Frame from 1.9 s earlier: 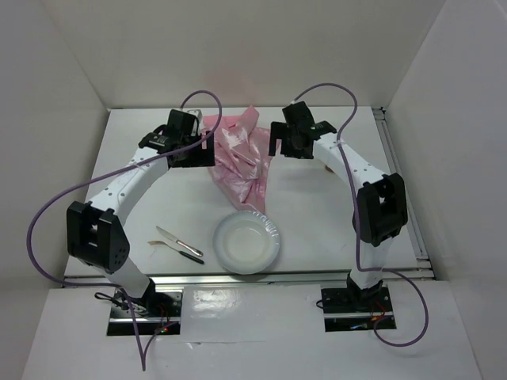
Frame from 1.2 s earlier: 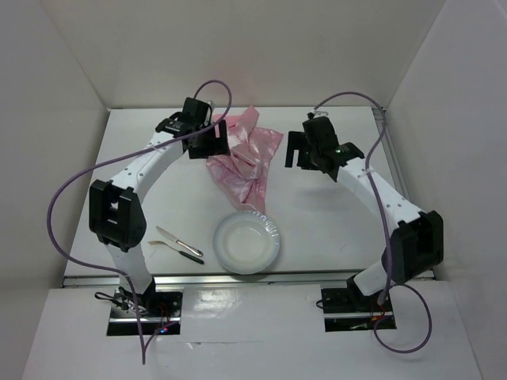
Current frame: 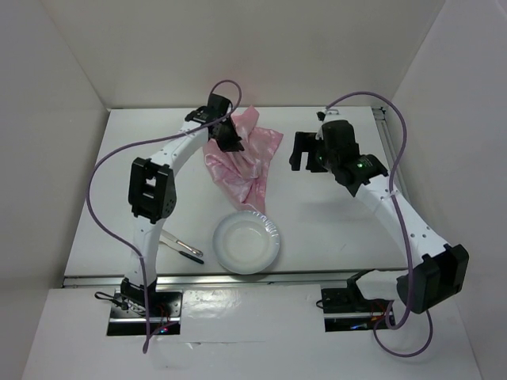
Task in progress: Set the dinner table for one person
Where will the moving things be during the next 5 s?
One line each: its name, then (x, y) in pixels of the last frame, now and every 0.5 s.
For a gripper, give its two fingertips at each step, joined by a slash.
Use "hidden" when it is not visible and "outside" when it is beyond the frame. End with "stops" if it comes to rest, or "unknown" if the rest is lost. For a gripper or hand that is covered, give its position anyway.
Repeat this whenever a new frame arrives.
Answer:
pink satin cloth: (242, 158) (235, 153) (230, 150) (226, 150) (222, 149) (227, 150) (236, 161) (232, 163) (229, 164) (228, 161) (225, 146)
robot's left gripper: (241, 149)/(241, 149) (202, 108)/(202, 108) (186, 110)/(186, 110) (184, 110)/(184, 110) (179, 106)/(179, 106) (170, 88)/(170, 88) (167, 169)/(167, 169) (160, 173)/(160, 173) (158, 179)/(158, 179) (157, 180)/(157, 180) (133, 138)/(133, 138)
robot's right gripper: (291, 160)/(317, 160) (256, 197)/(274, 196) (239, 206)/(255, 202) (239, 204)/(251, 201) (247, 201)/(247, 201) (283, 114)/(283, 114) (287, 175)/(305, 177) (293, 204)/(304, 217) (290, 197)/(296, 212) (287, 197)/(288, 200) (291, 134)/(291, 134)

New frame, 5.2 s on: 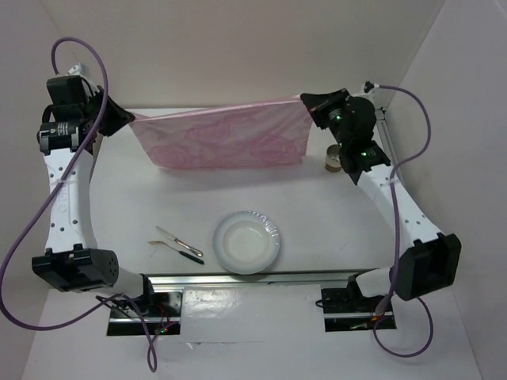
pink satin cloth: (224, 137) (230, 139) (231, 121) (230, 106) (236, 156) (239, 174) stops
robot's left gripper: (131, 116)/(131, 116) (122, 98)/(122, 98) (150, 93)/(150, 93) (150, 95)/(150, 95) (163, 185)/(166, 182) (145, 164)/(147, 163) (169, 172)/(169, 172) (176, 173)/(176, 173) (173, 169)/(181, 165) (148, 137)/(166, 129) (154, 166)/(170, 158)
robot's right gripper: (305, 96)/(305, 96) (323, 85)/(323, 85) (310, 64)/(310, 64) (307, 77)/(307, 77) (304, 163)/(304, 163) (310, 161)/(318, 166) (288, 170)/(289, 170) (292, 180)/(293, 181) (289, 171)/(300, 176) (280, 193)/(301, 199) (265, 241)/(286, 246)

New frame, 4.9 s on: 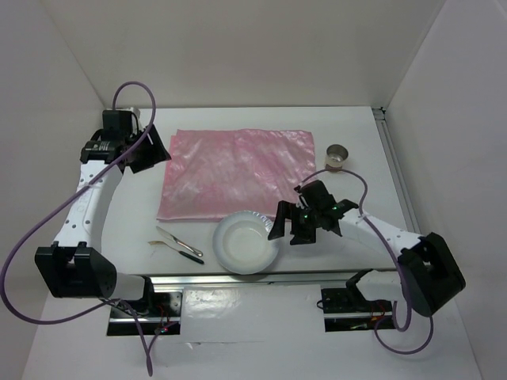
white plate: (246, 242) (246, 242) (248, 231) (246, 180) (241, 168) stops
metal cup: (336, 158) (336, 158) (336, 158) hidden (336, 158) (336, 158) (336, 158) (336, 158) (336, 156) (319, 143) (293, 135)
robot's right gripper: (269, 237)/(290, 243) (263, 243)/(277, 246) (261, 231)/(261, 231) (270, 172)/(272, 173) (260, 172)/(261, 173) (253, 166)/(267, 177) (280, 132)/(298, 141) (337, 147)/(358, 159) (348, 158)/(349, 159) (324, 135)/(324, 135) (304, 137)/(304, 137)

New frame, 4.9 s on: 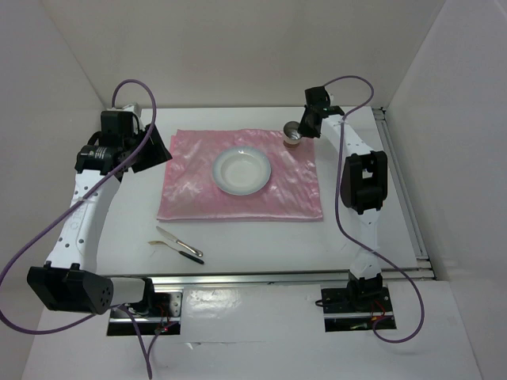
gold fork with dark handle: (177, 251) (177, 251) (177, 251) (177, 251) (177, 251) (177, 251) (175, 251) (173, 248) (190, 192) (199, 161) (198, 171)
robot's left gripper: (155, 162)/(171, 156) (153, 164)/(169, 158) (131, 174)/(143, 167) (111, 158)/(124, 148) (118, 156)/(131, 146) (119, 156)/(132, 147) (120, 158)/(133, 148) (119, 158)/(132, 149) (108, 154)/(121, 144) (111, 166)/(122, 155) (110, 168)/(122, 157)
robot's right gripper: (304, 134)/(304, 134) (294, 133)/(315, 141) (238, 127)/(258, 125) (191, 252)/(198, 243) (182, 262)/(190, 249) (185, 257)/(188, 252) (184, 257)/(187, 252) (183, 254)/(185, 250) (188, 195)/(192, 193) (197, 175)/(201, 175) (196, 178)/(199, 179)

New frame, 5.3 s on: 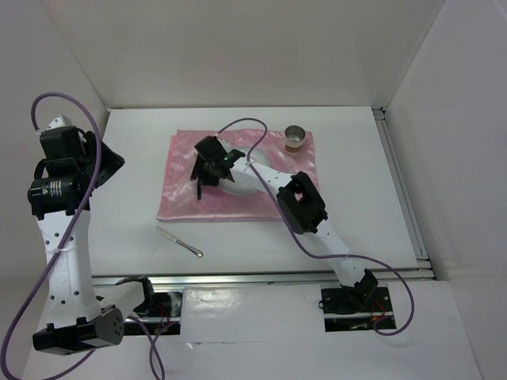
silver knife: (179, 241) (179, 241) (179, 241) (179, 241) (179, 241) (179, 241) hidden hidden hidden (192, 242) (192, 242)
robot's right gripper: (191, 179)/(203, 184) (187, 189)/(201, 193) (179, 211)/(197, 201) (185, 250)/(196, 234) (188, 248)/(194, 238) (187, 247)/(189, 244) (197, 246)/(197, 246) (207, 247)/(207, 247) (197, 244)/(199, 240) (200, 249)/(204, 241) (199, 247)/(202, 243)

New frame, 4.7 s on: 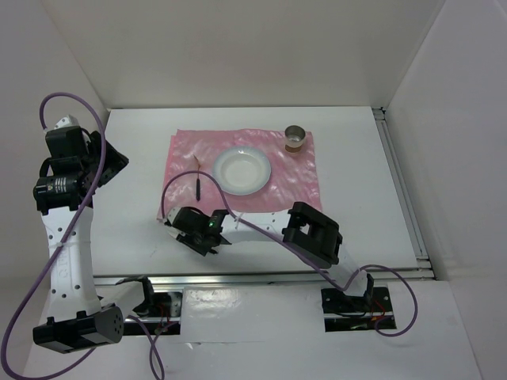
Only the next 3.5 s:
silver knife: (192, 242) (192, 242) hidden hidden (276, 173) (286, 176) (291, 178) (292, 181)
robot's right gripper: (200, 249)/(204, 242) (199, 246)/(201, 244) (207, 244)/(208, 242) (218, 236)/(219, 234) (259, 189)/(261, 188) (291, 180)/(294, 181) (289, 187)/(291, 187) (288, 187)/(296, 188)

